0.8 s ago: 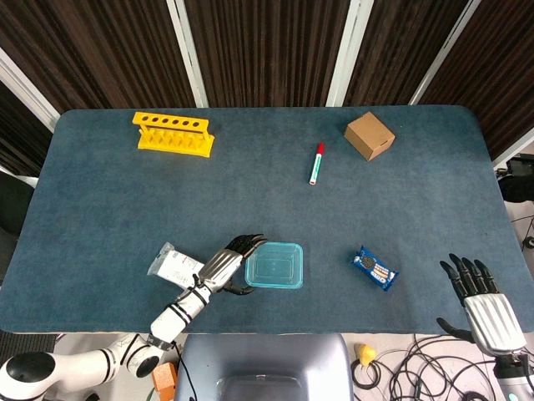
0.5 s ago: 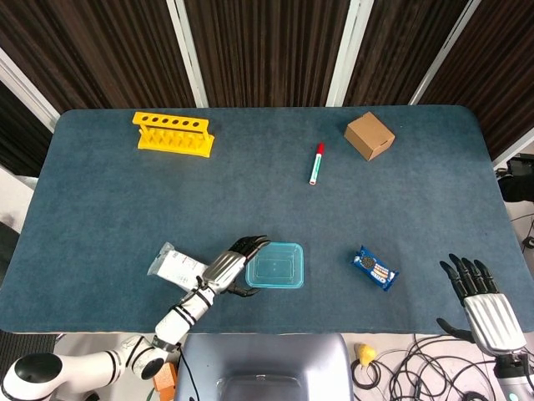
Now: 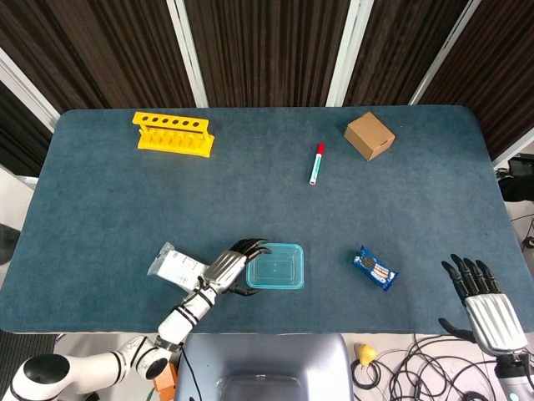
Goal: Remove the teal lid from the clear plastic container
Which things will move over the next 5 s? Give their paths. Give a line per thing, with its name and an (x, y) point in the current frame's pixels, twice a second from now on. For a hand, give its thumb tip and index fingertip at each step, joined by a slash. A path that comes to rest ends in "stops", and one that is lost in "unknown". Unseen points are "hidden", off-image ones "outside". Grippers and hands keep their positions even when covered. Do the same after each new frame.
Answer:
teal lid: (275, 266) (279, 273) (278, 273) (277, 273) (276, 274) (275, 274) (274, 272) (270, 269) (264, 266) stops
clear plastic container: (275, 267) (279, 274) (278, 274) (277, 274) (276, 274) (275, 274) (274, 273) (270, 270) (264, 267) stops
left robot hand: (259, 291)/(271, 252) (264, 298)/(276, 262) (262, 298)/(275, 262) (260, 297)/(274, 262) (259, 297)/(273, 263) (258, 297)/(271, 263) (257, 296)/(270, 262) (254, 294)/(266, 260) (248, 291)/(259, 258) stops
right robot hand: (439, 319)/(442, 261) (420, 314)/(417, 258) (358, 306)/(353, 271) (305, 302)/(300, 284) (300, 301)/(296, 285) (295, 299)/(292, 285) (293, 297)/(290, 282) (290, 291)/(286, 275) (283, 286)/(277, 270) stops

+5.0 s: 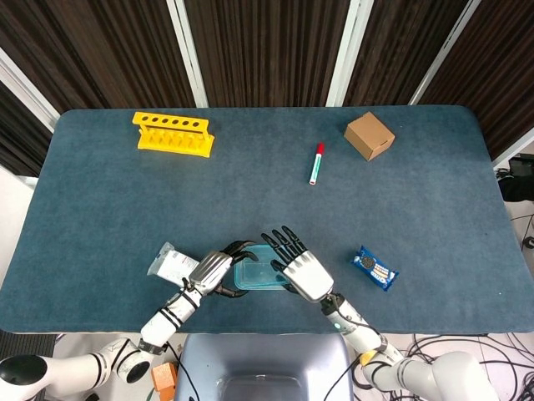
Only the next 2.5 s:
teal lid: (263, 266) (269, 263) (284, 256) (323, 235) (325, 245) (325, 245)
clear plastic container: (263, 268) (265, 274) (266, 280) (263, 283) stops
left robot hand: (248, 292)/(258, 260) (241, 284)/(251, 244) (231, 276)/(240, 229) (214, 269)/(221, 222) (206, 274)/(216, 228) (178, 285)/(194, 239)
right robot hand: (283, 285)/(275, 268) (289, 283)/(281, 267) (302, 276)/(295, 260) (334, 256)/(325, 233) (335, 277)/(319, 231) (375, 297)/(360, 245)

